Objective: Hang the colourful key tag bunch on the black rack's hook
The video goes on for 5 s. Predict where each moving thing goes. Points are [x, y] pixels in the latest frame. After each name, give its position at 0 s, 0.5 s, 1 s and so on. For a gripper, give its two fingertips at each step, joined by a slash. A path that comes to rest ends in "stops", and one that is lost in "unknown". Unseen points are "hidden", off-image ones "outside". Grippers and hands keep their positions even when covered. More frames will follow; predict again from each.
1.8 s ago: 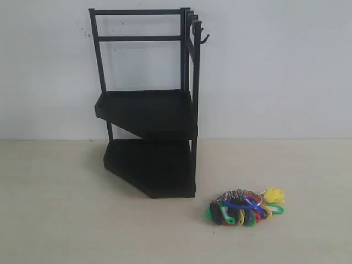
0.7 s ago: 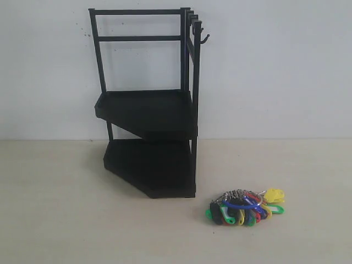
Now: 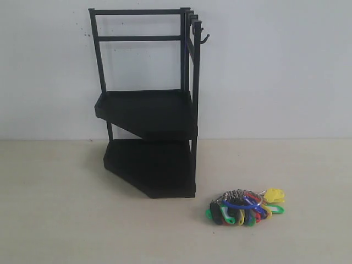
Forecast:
colourful key tag bunch: [245, 207] [245, 207] [245, 207] [245, 207] [245, 207] [245, 207] [245, 207] [245, 207] [245, 207] [244, 207] [235, 195]
robot's right gripper: outside outside outside outside [306, 111]/[306, 111] [306, 164]/[306, 164] [271, 188]/[271, 187] [240, 224]/[236, 203] [246, 222]/[241, 204] [241, 210]/[240, 207] [230, 176]/[231, 174]

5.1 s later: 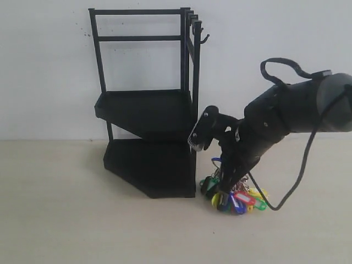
colourful key tag bunch: [233, 191] [256, 184] [254, 133] [259, 80] [261, 51] [264, 61] [274, 66] [262, 66] [252, 63] [237, 68] [222, 75]
robot's right gripper: [228, 169]/[229, 167] [260, 149]/[262, 149] [267, 100]/[269, 100] [267, 48]/[269, 48] outside [298, 8]/[301, 8] [301, 11]/[304, 11] [282, 17]/[285, 16] [272, 21]/[275, 20] [238, 38]/[240, 38] [231, 39]/[233, 39]

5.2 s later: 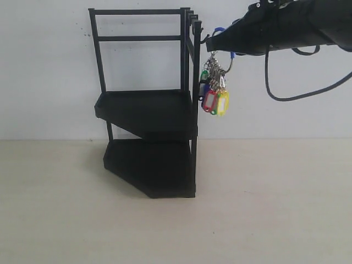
colourful key tag bunch: [216, 78] [198, 79] [197, 85] [195, 88] stops
robot's right gripper: [224, 42]/[227, 41] [202, 43]/[204, 43] [200, 43]/[217, 38] [249, 58]/[249, 58] [284, 102]/[284, 102] [342, 116]/[342, 116] outside outside stops

